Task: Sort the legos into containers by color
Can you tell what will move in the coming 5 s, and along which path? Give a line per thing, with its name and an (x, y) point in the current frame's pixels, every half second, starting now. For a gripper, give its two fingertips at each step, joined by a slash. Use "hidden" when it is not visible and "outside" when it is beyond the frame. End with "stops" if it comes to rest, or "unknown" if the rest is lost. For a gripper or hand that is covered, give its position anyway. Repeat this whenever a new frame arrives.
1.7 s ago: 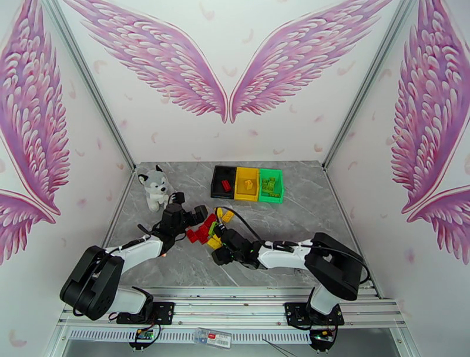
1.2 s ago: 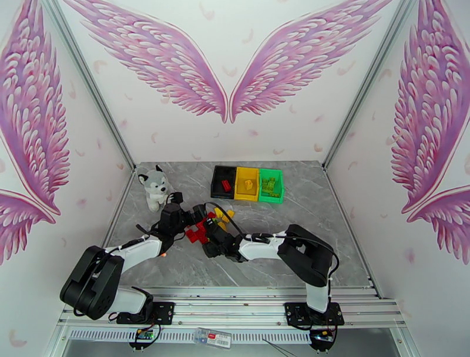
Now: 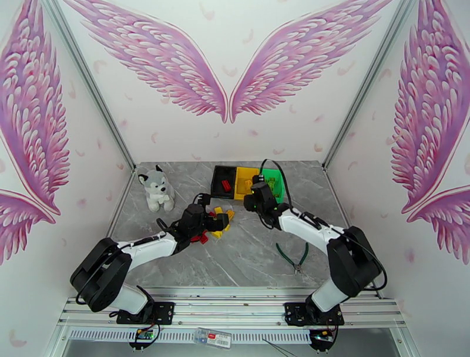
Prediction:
left gripper: (227, 215)/(226, 225) (221, 213)/(221, 222) (215, 211)/(216, 220) (208, 208)/(210, 217) (203, 207)/(206, 216) (207, 208)/(209, 217) (216, 211)/(217, 220) (224, 213)/(224, 223) (231, 218)/(229, 228) (231, 218)/(228, 229) (222, 213)/(221, 223)
right gripper: (245, 199)/(246, 209) (237, 204)/(239, 214) (230, 209)/(232, 220) (221, 225)/(224, 236) (212, 242)/(217, 252) (215, 233)/(219, 243) (226, 221)/(229, 231) (237, 210)/(240, 219) (241, 184)/(242, 194) (237, 179)/(237, 190) (227, 197)/(229, 209)

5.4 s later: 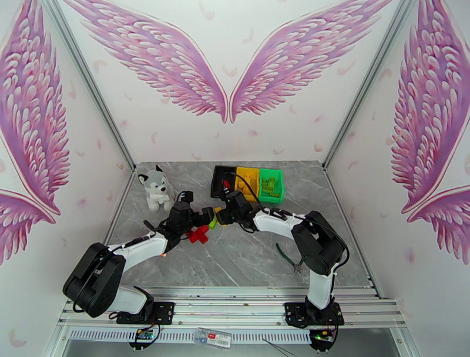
yellow lego brick: (223, 223) hidden hidden hidden hidden hidden (248, 185) hidden (250, 189) stops
left gripper: (211, 209)/(213, 218) (212, 209)/(214, 218) (212, 209)/(214, 218) (212, 209)/(214, 218) (220, 212)/(220, 222) (231, 218)/(229, 227) (241, 223)/(236, 233) (234, 219)/(231, 229) (222, 213)/(221, 223) stops
right gripper: (217, 213)/(220, 224) (217, 217)/(221, 228) (215, 218)/(220, 228) (217, 219)/(221, 229) (229, 212)/(232, 221) (241, 196)/(243, 206) (241, 171)/(241, 182) (234, 187)/(235, 198) (223, 206)/(225, 217) (223, 209)/(224, 221) (221, 206)/(223, 217)

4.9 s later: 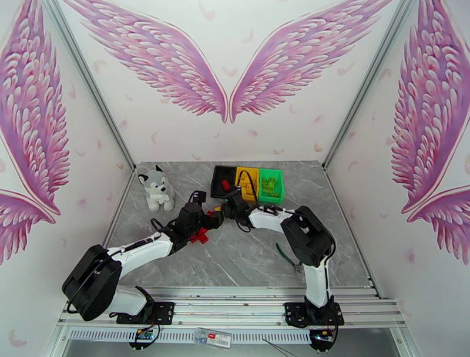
left gripper: (222, 212)/(221, 223) (222, 212)/(221, 223) (222, 212)/(221, 223) (226, 215)/(225, 225) (236, 221)/(234, 231) (238, 220)/(235, 230) (229, 217)/(227, 227) (216, 210)/(216, 220) (211, 209)/(213, 218) (215, 211)/(216, 220) (225, 215)/(224, 225)
right gripper: (221, 206)/(223, 217) (222, 206)/(224, 216) (224, 207)/(226, 217) (230, 206)/(232, 216) (242, 200)/(244, 209) (241, 170)/(242, 178) (234, 184)/(234, 195) (215, 200)/(218, 212) (209, 206)/(213, 217) (215, 202)/(218, 212) (227, 190)/(229, 199)

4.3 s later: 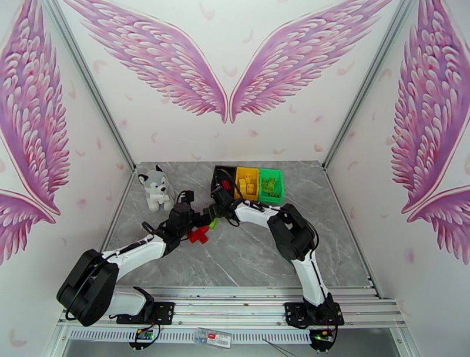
green lego brick: (213, 223) hidden hidden hidden hidden (213, 223) (213, 223) (213, 223) (221, 225) (230, 226) hidden
left gripper: (211, 209)/(213, 218) (221, 213)/(221, 223) (230, 218)/(229, 228) (236, 221)/(233, 231) (226, 215)/(224, 225) (216, 210)/(216, 220) (214, 209)/(214, 219) (213, 209)/(214, 219) (215, 210)/(215, 220) (218, 212)/(217, 222) (225, 215)/(223, 226)
right gripper: (210, 206)/(214, 217) (222, 194)/(225, 204) (234, 182)/(236, 192) (242, 175)/(243, 185) (231, 189)/(233, 200) (220, 204)/(221, 216) (211, 215)/(214, 226) (210, 217)/(213, 227) (216, 217)/(219, 227) (224, 217)/(226, 227) (236, 208)/(237, 219)

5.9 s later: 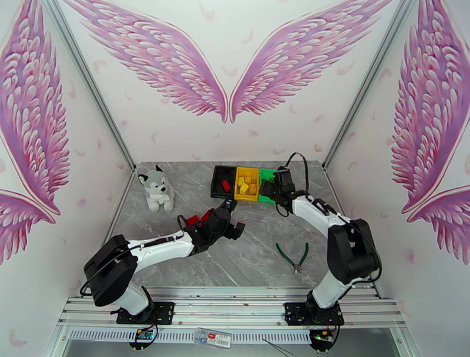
red lego brick: (206, 216) hidden hidden hidden hidden hidden (223, 176) (221, 186) stops
left gripper: (245, 225)/(239, 236) (232, 216)/(229, 227) (222, 212)/(219, 222) (221, 212)/(217, 222) (217, 211)/(214, 221) (214, 213)/(211, 223) (227, 182)/(224, 191) (233, 174)/(231, 184) (223, 192)/(221, 203) (210, 212)/(209, 224) (204, 214)/(203, 225)
right gripper: (262, 181)/(260, 193) (245, 199)/(245, 211) (234, 214)/(235, 226) (236, 212)/(237, 225) (238, 212)/(239, 224) (239, 212)/(240, 224) (236, 213)/(237, 225) (239, 210)/(239, 223) (236, 213)/(238, 226) (231, 218)/(234, 231) (227, 221)/(229, 233)

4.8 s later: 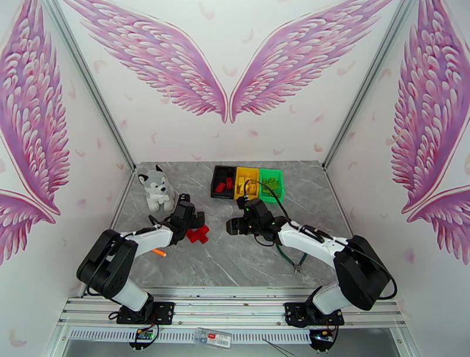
red lego brick: hidden hidden (201, 221) (200, 220) hidden hidden (226, 190) stops
left gripper: (203, 213)/(203, 225) (205, 214)/(205, 224) (211, 219)/(209, 229) (211, 220)/(209, 230) (208, 216)/(206, 226) (214, 203)/(212, 214) (229, 178)/(228, 189) (228, 186)/(226, 197) (213, 213)/(211, 225) (202, 236)/(200, 248) (198, 243)/(196, 256)

